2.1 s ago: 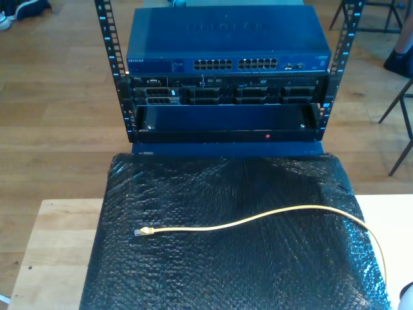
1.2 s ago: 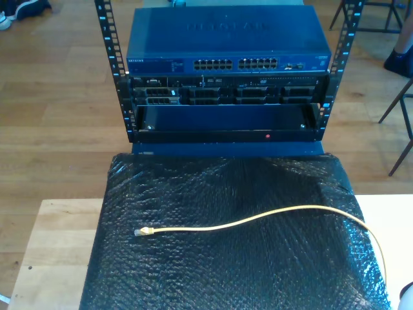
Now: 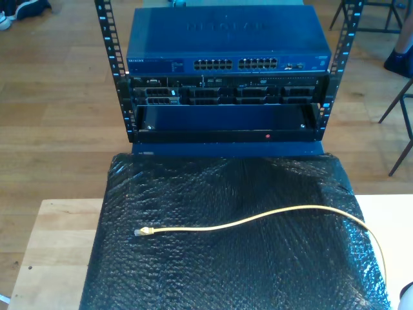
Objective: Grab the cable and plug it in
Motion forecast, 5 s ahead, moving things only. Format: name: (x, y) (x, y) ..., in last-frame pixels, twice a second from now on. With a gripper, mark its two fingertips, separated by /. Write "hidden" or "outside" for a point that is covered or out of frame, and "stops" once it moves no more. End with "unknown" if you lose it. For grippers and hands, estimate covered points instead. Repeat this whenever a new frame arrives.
robot's left gripper: outside outside outside outside outside outside outside (17, 270)/outside (26, 243)/(2, 291) (40, 241)/(17, 286) (41, 243)/(18, 288)
robot's right gripper: outside outside outside outside outside outside outside outside outside/(412, 110) (358, 151)/(350, 111) (305, 157)/(298, 117)

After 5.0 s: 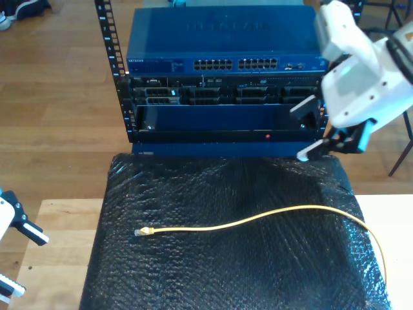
robot's left gripper: (41, 243)/(18, 288) (45, 250)/(22, 295) (45, 250)/(25, 294) (50, 259)/(33, 301) (53, 259)/(36, 300) stops
robot's right gripper: (305, 157)/(298, 117) (257, 173)/(249, 134) (213, 187)/(206, 151) (179, 209)/(171, 174) (163, 229)/(159, 194) (157, 238)/(156, 204) (159, 245)/(158, 211) (159, 243)/(158, 215) (157, 241)/(156, 221) (161, 236)/(160, 219) (159, 236)/(158, 220)

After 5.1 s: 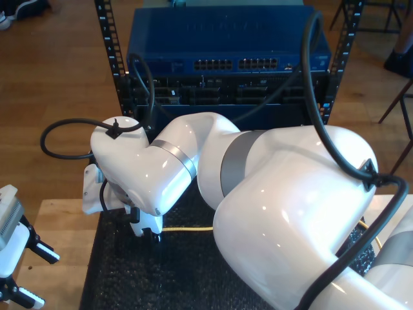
yellow ethernet cable: (277, 211) (277, 211) (278, 211) (282, 212) (300, 214) (317, 217) (329, 218) (332, 218) (335, 218) (335, 217) (331, 214)
robot's left gripper: (53, 261)/(38, 301) (53, 261)/(38, 301) (53, 261)/(38, 301) (53, 260)/(38, 300) (62, 254)/(48, 293) (92, 232)/(79, 269) (133, 219)/(122, 254) (170, 199)/(159, 234) (210, 189)/(198, 225) (215, 165)/(207, 201) (222, 151)/(216, 188)
robot's right gripper: (158, 236)/(157, 219) (157, 235)/(156, 220) (156, 231)/(156, 225) (156, 229)/(156, 224) (160, 219)/(160, 214) (206, 203)/(206, 198) (254, 200)/(254, 194) (259, 190)/(259, 184) (256, 188)/(257, 183) (253, 181)/(253, 175) (250, 176)/(250, 170)

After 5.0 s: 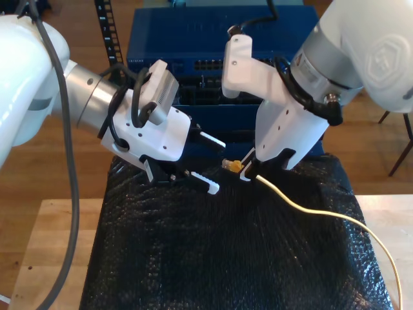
robot's left gripper: (222, 152)/(216, 188) (223, 153)/(216, 189) (227, 154)/(219, 187) (231, 154)/(224, 185) (230, 160)/(225, 183) (229, 164)/(225, 183) (228, 163)/(226, 180) (227, 165)/(226, 176) (227, 166)/(226, 175) stops
robot's right gripper: (250, 175)/(251, 169) (250, 174)/(251, 168) (247, 170)/(248, 164) (245, 170)/(245, 165) (244, 171)/(244, 165) (244, 172)/(244, 166) (244, 174)/(244, 168) (243, 174)/(243, 168) (243, 174)/(243, 168) (243, 174)/(243, 169) (245, 180)/(247, 159)

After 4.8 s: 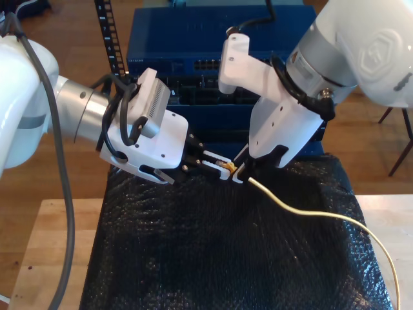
yellow ethernet cable: (325, 214) (325, 214) (325, 215) (324, 215) (325, 214) (322, 216) (321, 215) (315, 211) (313, 207) (312, 201) (311, 198)
robot's left gripper: (228, 170)/(227, 175) (228, 166)/(227, 171) (227, 168)/(227, 173) (226, 168)/(225, 172) (227, 163)/(226, 168) (222, 166)/(222, 170) (227, 164)/(226, 166) (224, 152)/(222, 155) (225, 150)/(223, 153) (225, 138)/(221, 141) (220, 132)/(216, 133)
robot's right gripper: (243, 174)/(243, 168) (248, 179)/(249, 147) (267, 176)/(261, 130) (278, 172)/(271, 125) (281, 172)/(271, 124) (289, 171)/(276, 120) (299, 161)/(286, 107) (300, 162)/(285, 99) (248, 171)/(230, 106) (257, 158)/(242, 87) (255, 157)/(242, 87)

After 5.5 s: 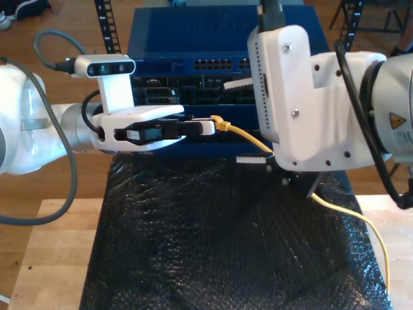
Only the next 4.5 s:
yellow ethernet cable: (310, 194) (309, 195) (308, 194) (308, 192) (308, 190) (310, 187) (312, 184) (317, 178) (318, 177) (318, 173)
robot's left gripper: (218, 133)/(214, 135) (215, 133)/(210, 135) (210, 126)/(204, 127) (209, 123)/(203, 124) (209, 124)/(204, 125) (209, 123)/(203, 125) (208, 121)/(203, 122) (208, 121)/(203, 122) (208, 120)/(197, 122) (214, 119)/(187, 124)
robot's right gripper: (247, 157)/(235, 91) (228, 154)/(218, 100) (226, 143)/(218, 95) (221, 143)/(213, 99) (220, 130)/(215, 97) (219, 127)/(216, 101) (218, 125)/(215, 105) (217, 122)/(215, 110) (217, 120)/(216, 111) (220, 116)/(219, 107)

